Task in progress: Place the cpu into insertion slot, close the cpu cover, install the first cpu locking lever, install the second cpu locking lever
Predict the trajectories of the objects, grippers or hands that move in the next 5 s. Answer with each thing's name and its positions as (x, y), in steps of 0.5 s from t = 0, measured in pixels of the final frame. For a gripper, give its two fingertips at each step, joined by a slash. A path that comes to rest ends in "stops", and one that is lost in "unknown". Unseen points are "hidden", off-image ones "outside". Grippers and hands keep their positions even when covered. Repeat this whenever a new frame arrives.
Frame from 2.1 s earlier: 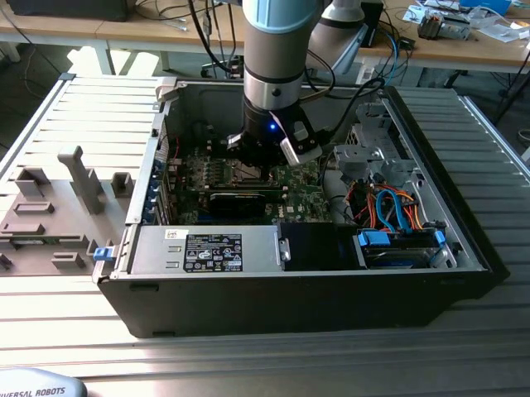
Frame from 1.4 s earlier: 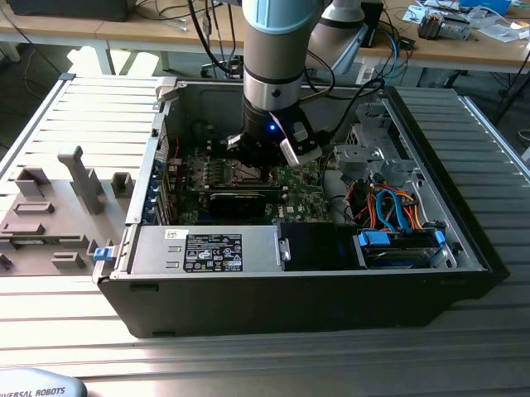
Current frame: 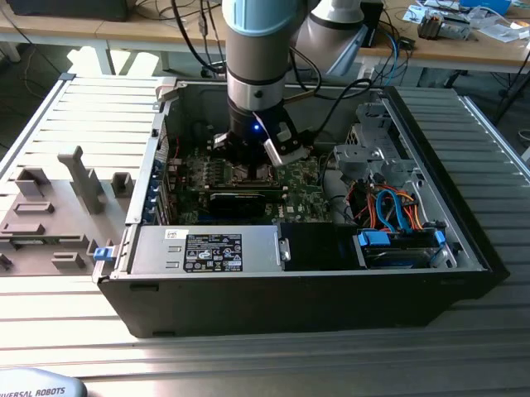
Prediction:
gripper: (253, 176)/(253, 176) (249, 177)/(249, 177) (243, 178)/(243, 178) (241, 181)/(240, 181) (237, 184)/(237, 184) (234, 186)/(234, 186) (233, 185)/(233, 185) stops

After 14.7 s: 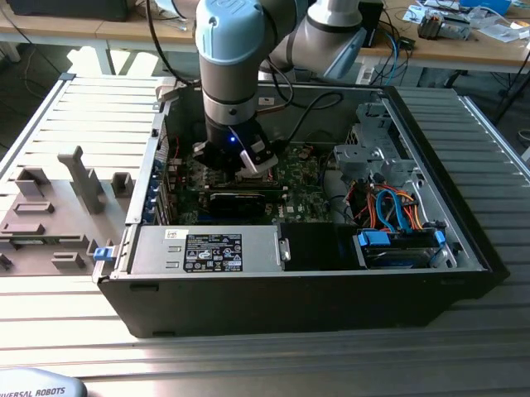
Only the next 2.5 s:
gripper: (232, 178)/(232, 178) (239, 175)/(239, 175) (247, 174)/(247, 174) (254, 174)/(254, 174) (255, 170)/(254, 170) (255, 168)/(255, 168)

